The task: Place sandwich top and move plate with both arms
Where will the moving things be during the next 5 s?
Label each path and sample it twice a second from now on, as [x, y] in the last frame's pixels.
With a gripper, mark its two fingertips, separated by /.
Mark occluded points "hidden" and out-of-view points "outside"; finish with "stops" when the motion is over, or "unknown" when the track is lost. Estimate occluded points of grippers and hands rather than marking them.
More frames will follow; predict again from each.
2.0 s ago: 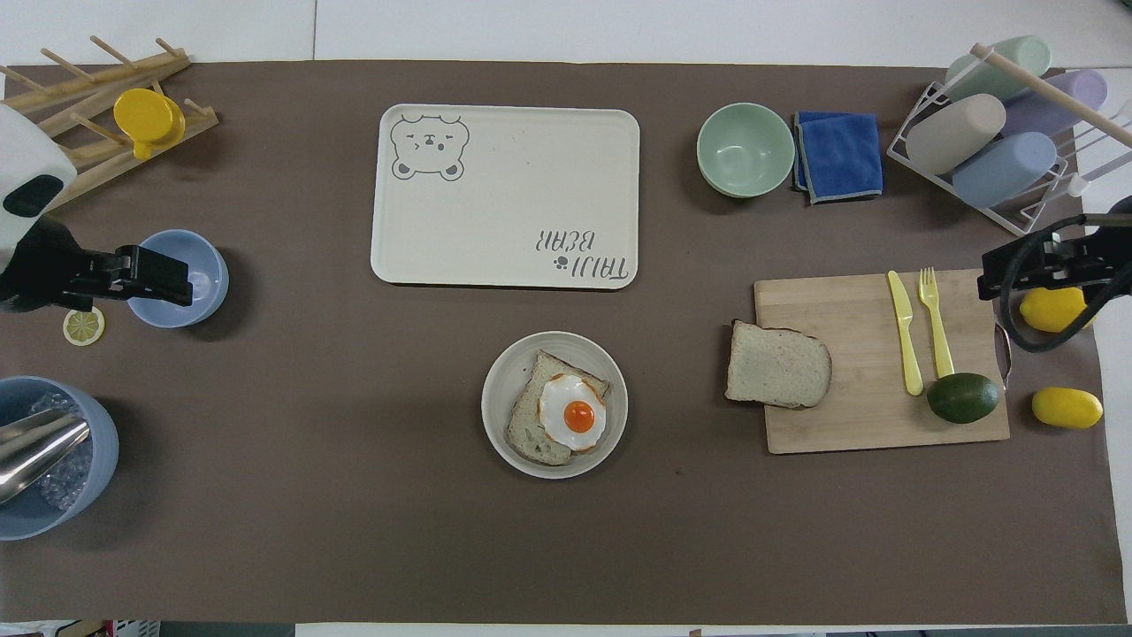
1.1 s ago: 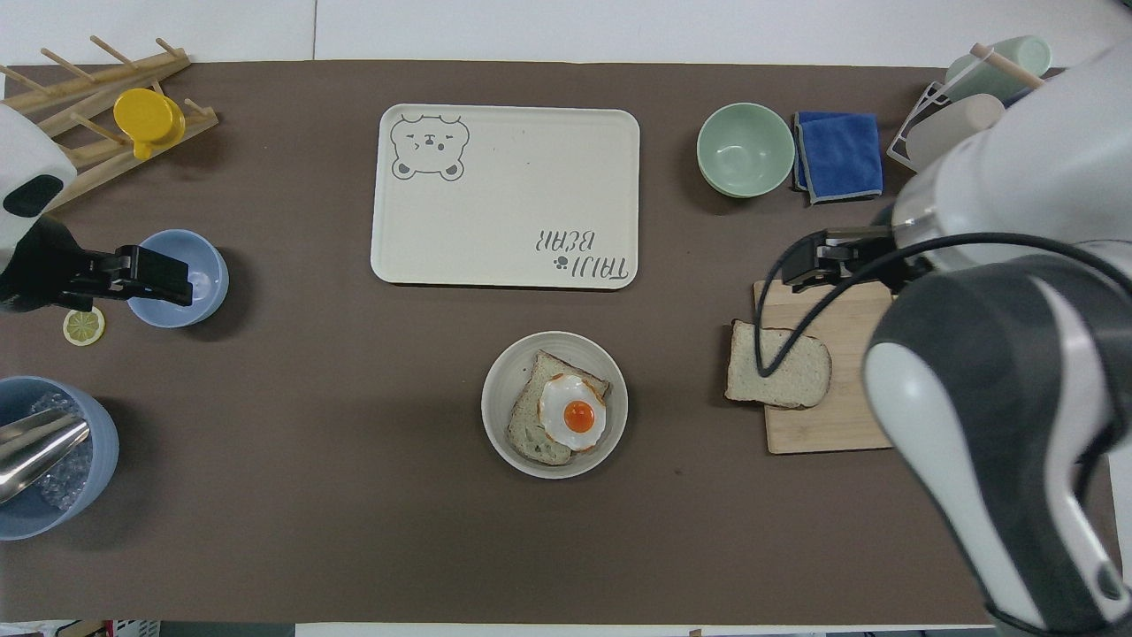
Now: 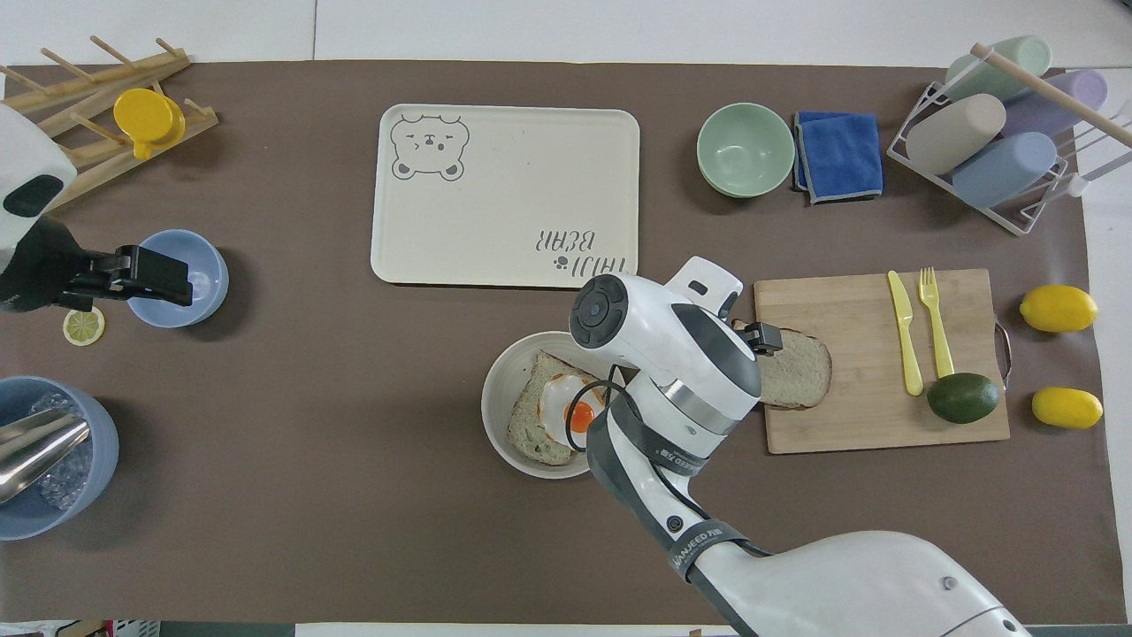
plain bread slice: [776, 366] [776, 366] [797, 363] [781, 360] [664, 353] [564, 385] [555, 392] stops
robot's left gripper: [181, 291]/[86, 299] [181, 291]/[86, 299] [181, 291]/[86, 299] [181, 291]/[86, 299] [181, 291]/[86, 299] [181, 291]/[86, 299] [181, 291]/[86, 299] [188, 299]/[95, 307] [358, 378]/[284, 386] [466, 412]/[405, 418] [487, 408]/[437, 416]
robot's right gripper: [767, 346]/[707, 359] [782, 363]/[722, 374] [775, 363]/[745, 369] [769, 365]/[762, 367] [642, 363]/[636, 365] [539, 400]/[534, 401] [534, 393]/[491, 402] [730, 306]/[644, 307] [997, 302]/[899, 299] [1040, 312]/[943, 310] [1107, 306]/[1010, 301]

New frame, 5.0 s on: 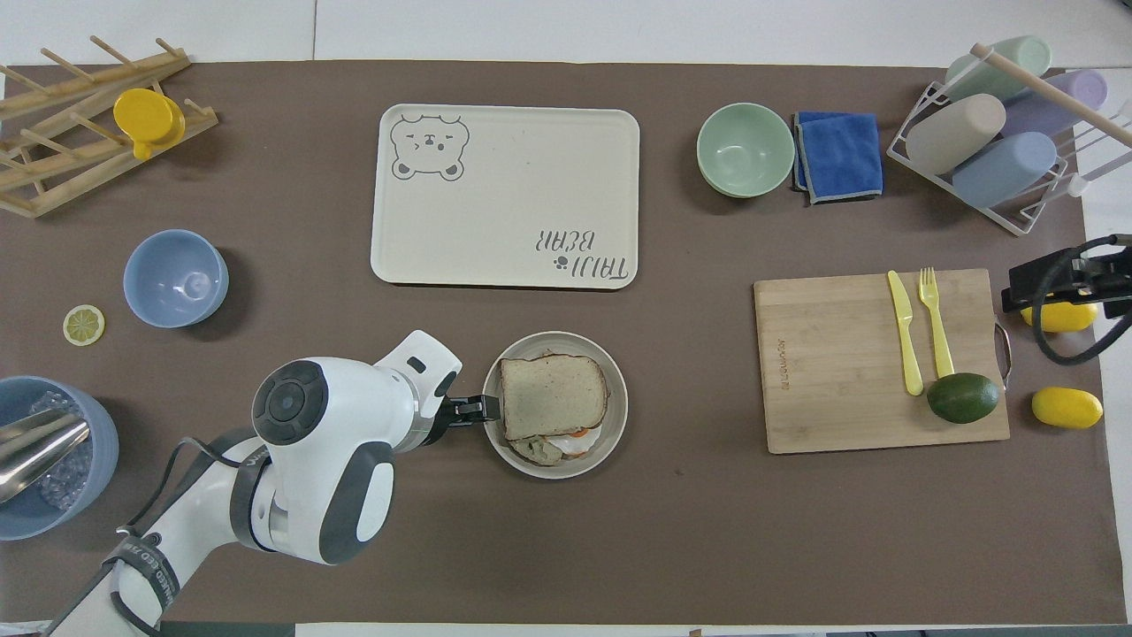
plain bread slice: [552, 395] [552, 395] [552, 395] [552, 395] [518, 317] [475, 204] [471, 155] stops
round white plate: [554, 403] [554, 403] [554, 404] [554, 405] [521, 331] [482, 220] [478, 169] stops
bread slice with fried egg: [557, 409] [557, 409] [557, 409] [556, 410] [522, 338] [482, 227] [478, 176] stops
robot's left gripper: [488, 408]/[439, 416] [495, 411]/[453, 418] [497, 416]/[470, 420] [493, 414]/[489, 415] [451, 353]/[448, 354] [406, 227]/[403, 229] [412, 191]/[410, 192] [417, 193]/[406, 199] [364, 163]/[310, 191] [228, 194]/[149, 215] [185, 291]/[97, 303]

